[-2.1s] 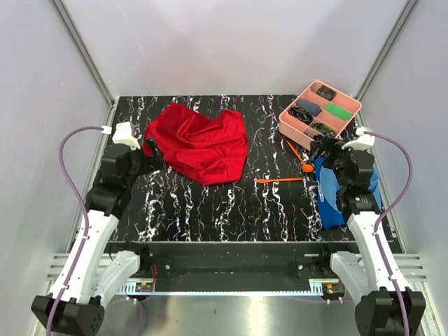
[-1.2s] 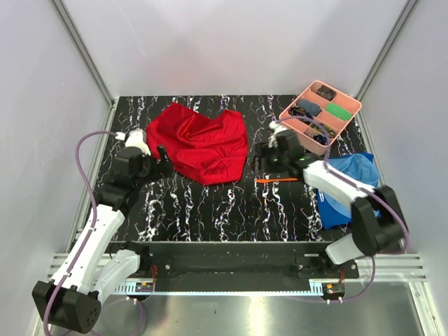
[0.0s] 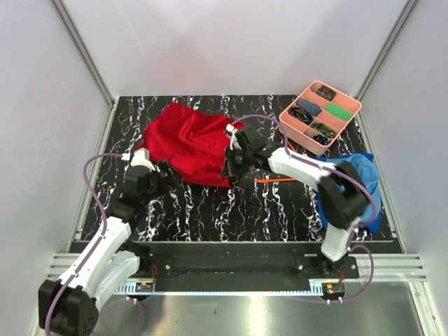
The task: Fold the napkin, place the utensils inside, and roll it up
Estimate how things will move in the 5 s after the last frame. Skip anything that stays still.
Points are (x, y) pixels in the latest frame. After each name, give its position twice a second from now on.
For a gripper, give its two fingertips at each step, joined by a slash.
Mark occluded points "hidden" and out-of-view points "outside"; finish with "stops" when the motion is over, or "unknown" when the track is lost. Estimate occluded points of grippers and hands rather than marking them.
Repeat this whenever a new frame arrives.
red cloth napkin: (194, 144) (225, 157) (225, 167) (225, 167) (223, 169) (214, 174) (214, 174) (214, 174) (216, 173) (222, 172) (224, 171)
robot's left gripper: (161, 182)/(181, 175) (156, 184)/(177, 176) (159, 193)/(180, 185) (172, 184)/(175, 183) (167, 168)/(167, 168) (153, 154)/(163, 149) (146, 167)/(165, 155) (145, 190)/(160, 174) (141, 195)/(154, 177) (145, 191)/(153, 180) (153, 180)/(160, 171)
robot's right gripper: (222, 176)/(222, 176) (231, 124)/(241, 124) (249, 170)/(263, 170) (249, 161)/(263, 161) (252, 162)/(266, 161) (248, 161)/(262, 159) (242, 157)/(253, 156) (246, 156)/(249, 156) (252, 155)/(252, 155) (266, 152)/(266, 152) (266, 156)/(266, 156)

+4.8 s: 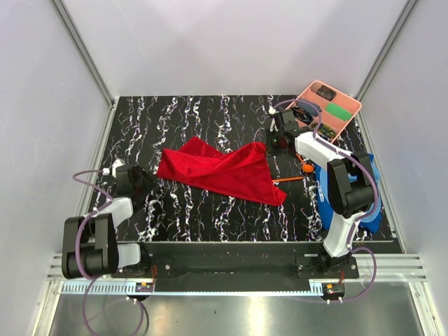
red cloth napkin: (224, 171) (224, 171) (224, 171) (222, 167) (214, 160) (202, 151) (189, 128) (185, 127) (191, 154) (208, 176) (218, 181)
robot's left gripper: (149, 187)/(157, 177) (157, 177)/(162, 171) (160, 177)/(160, 177) (149, 158)/(149, 158) (123, 132)/(123, 132) (118, 104)/(118, 104) (99, 91)/(99, 91) (80, 111)/(80, 111) (98, 101)/(98, 101) (101, 141)/(123, 129) (128, 146)/(153, 139)
robot's right gripper: (266, 154)/(266, 154) (265, 156)/(265, 156) (264, 156)/(264, 156) (268, 140)/(268, 140) (286, 124)/(286, 124) (277, 92)/(277, 92) (279, 78)/(279, 78) (293, 83)/(293, 83) (254, 72)/(254, 72) (226, 108)/(241, 105) (253, 133)/(270, 131)

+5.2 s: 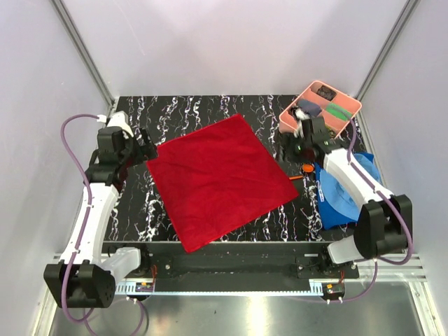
red cloth napkin: (218, 181) (218, 181) (218, 181) (218, 181) (218, 181) (218, 181) (218, 181) (211, 181) (203, 180) (196, 177) (190, 175)
robot's right gripper: (275, 159)/(289, 160) (293, 186)/(299, 188) (293, 193)/(300, 195) (293, 194)/(300, 197) (295, 193)/(299, 195) (295, 192)/(296, 193) (294, 187)/(294, 187) (265, 165)/(265, 165) (215, 156)/(215, 156) (180, 152)/(180, 152) (162, 147)/(162, 147)

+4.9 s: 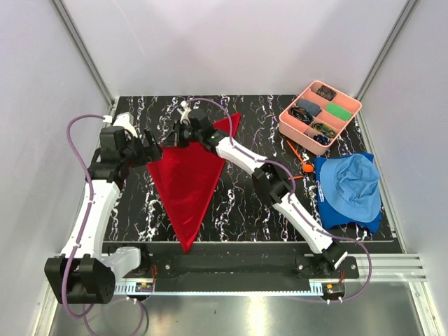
orange plastic spoon: (301, 159) (301, 159) (301, 159) (301, 159) hidden (301, 159) (301, 159) (300, 159) (291, 160) (256, 166) (212, 168)
robot's right gripper: (162, 146)/(162, 146) (159, 146)/(159, 146) (154, 141)/(154, 141) (152, 148)/(159, 147) (172, 153)/(181, 152) (267, 133)/(283, 134) (290, 159)/(305, 157) (295, 161)/(304, 160) (293, 163)/(293, 163) (251, 169)/(251, 169) (207, 168)/(207, 168)

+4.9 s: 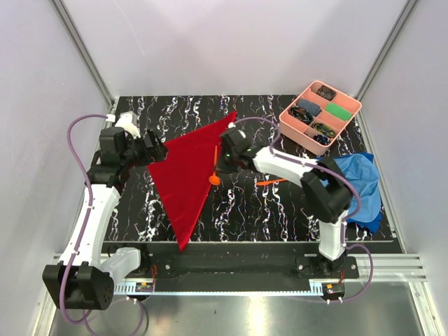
orange plastic spoon: (215, 168) (206, 167) (200, 168) stops
robot's right gripper: (216, 170)/(216, 170) (202, 165)/(202, 165) (201, 172)/(201, 172) (195, 171)/(200, 173) (207, 160)/(218, 162) (271, 179)/(283, 185) (283, 175)/(294, 182) (278, 157)/(289, 163) (278, 161)/(288, 165) (276, 167)/(287, 170) (277, 172)/(279, 172)

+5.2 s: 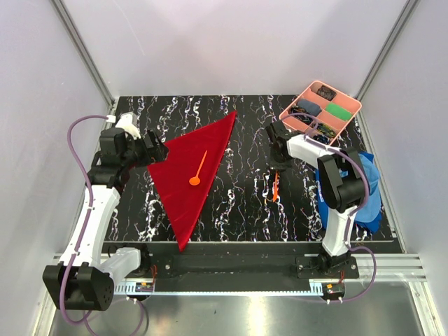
orange plastic knife: (277, 181) (250, 181) (253, 181) (253, 181) (253, 181) (253, 181) (249, 180) (238, 178) (216, 170) (208, 170) (206, 168)
robot's right gripper: (277, 172)/(277, 172) (238, 172)/(238, 172) (229, 173)/(233, 174) (245, 182)/(253, 182) (242, 183)/(255, 181) (242, 185)/(254, 186) (248, 185)/(248, 185) (243, 187)/(243, 187) (215, 175)/(215, 175) (207, 176)/(207, 176) (204, 176)/(204, 176)

